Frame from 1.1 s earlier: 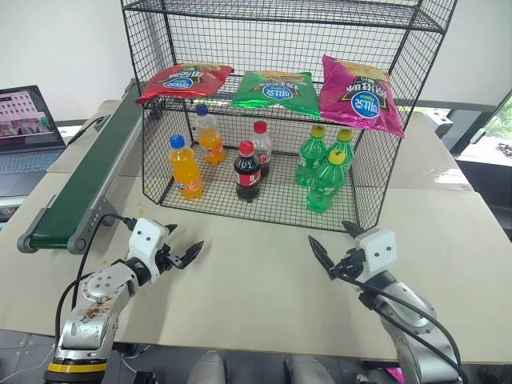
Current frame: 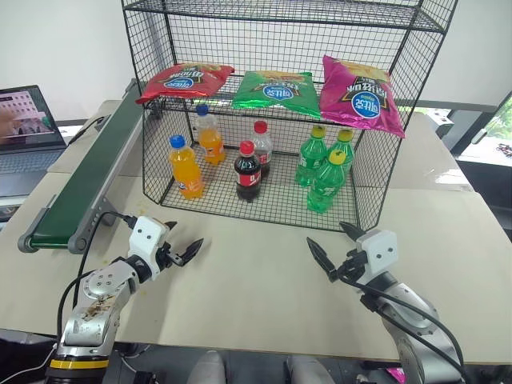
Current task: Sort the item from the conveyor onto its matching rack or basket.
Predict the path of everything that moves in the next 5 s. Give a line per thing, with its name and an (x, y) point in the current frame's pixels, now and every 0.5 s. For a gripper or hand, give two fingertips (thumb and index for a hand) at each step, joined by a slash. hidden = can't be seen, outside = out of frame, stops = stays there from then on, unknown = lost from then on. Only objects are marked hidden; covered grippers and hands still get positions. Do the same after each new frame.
red chip bag: (186, 82) (149, 68) (106, 73) (127, 99) (112, 120) (97, 141) (79, 166) (58, 199) (47, 217) (73, 159) (115, 103)
left gripper: (178, 222)/(204, 238) (177, 221)/(204, 237) (176, 221)/(203, 237) (151, 224)/(176, 241) (89, 231)/(113, 252) (27, 238)/(49, 262) (12, 241)/(32, 267) (22, 235)/(33, 263) (22, 224)/(37, 241) (67, 154)/(76, 172) (116, 93)/(121, 112)
right gripper: (339, 222)/(306, 237) (340, 220)/(307, 235) (340, 217)/(306, 233) (324, 209)/(295, 231) (285, 195)/(268, 231) (247, 181)/(240, 231) (231, 174)/(228, 229) (231, 171)/(227, 227) (235, 167)/(228, 221) (253, 156)/(234, 202) (274, 141)/(243, 180)
human hand: (16, 114)/(22, 123) (126, 57)/(137, 71) (83, 58)/(95, 71) (120, 90)/(128, 104) outside outside outside outside outside outside outside

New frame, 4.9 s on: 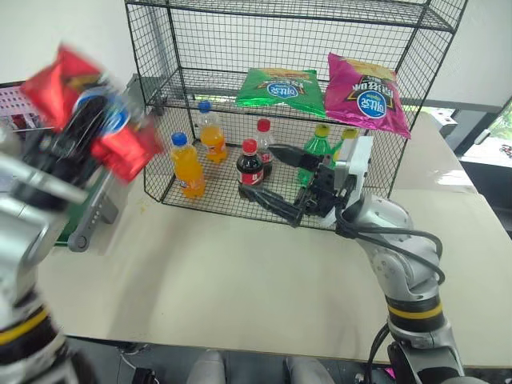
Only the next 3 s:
red chip bag: (94, 113) (199, 63) (189, 80) (185, 79) (182, 70) (182, 74) (182, 75)
left gripper: (102, 98)/(108, 117) (172, 74)/(173, 90) (167, 99)/(166, 110) (166, 95)/(166, 106) (168, 78)/(169, 90) (167, 47)/(175, 90) (178, 142)/(170, 156)
right gripper: (268, 147)/(239, 187) (300, 117)/(258, 150) (310, 118)/(268, 150) (314, 99)/(269, 134) (318, 76)/(268, 114) (317, 78)/(267, 117) (322, 161)/(286, 184)

